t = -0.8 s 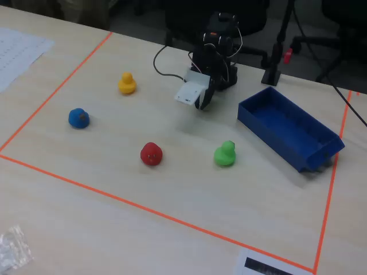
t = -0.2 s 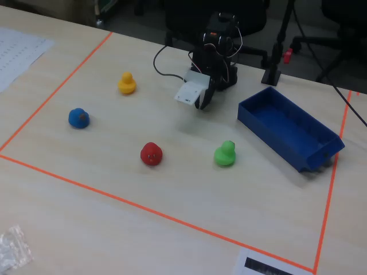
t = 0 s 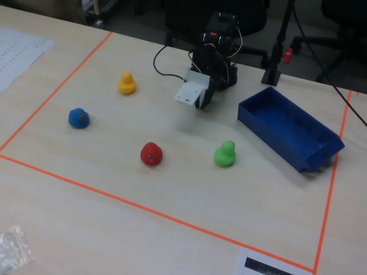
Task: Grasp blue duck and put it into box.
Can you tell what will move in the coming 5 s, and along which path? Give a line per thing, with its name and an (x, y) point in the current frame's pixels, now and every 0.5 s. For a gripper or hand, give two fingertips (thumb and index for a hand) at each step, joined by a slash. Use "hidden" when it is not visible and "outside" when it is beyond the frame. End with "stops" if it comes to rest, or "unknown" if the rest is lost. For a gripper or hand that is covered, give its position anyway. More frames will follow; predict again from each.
blue duck: (79, 118) (79, 118) (79, 118) (79, 118) (79, 118) (79, 118) (79, 118) (79, 118) (83, 111) (141, 104) (262, 108)
human hand: outside outside outside outside outside outside (365, 142)/(366, 146) (359, 151)/(365, 157) outside outside outside
gripper: (199, 109)/(199, 109) (199, 109)/(199, 109) (199, 109)/(199, 109) (199, 109)/(199, 109) (155, 98)/(160, 101) (78, 83)/(88, 99) (61, 97)/(68, 113) (69, 109)/(75, 125) (69, 113)/(69, 116) (123, 114)/(124, 115) (257, 114)/(260, 115)

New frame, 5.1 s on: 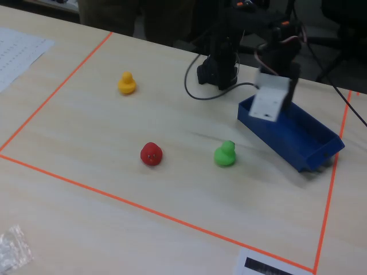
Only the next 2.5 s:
blue duck: (279, 111) (286, 124) (290, 133) stops
gripper: (272, 112)/(275, 113) (299, 127)/(316, 130) (258, 131)/(262, 131) (191, 100)/(191, 100) (197, 112)/(197, 112) (199, 109)/(199, 109)

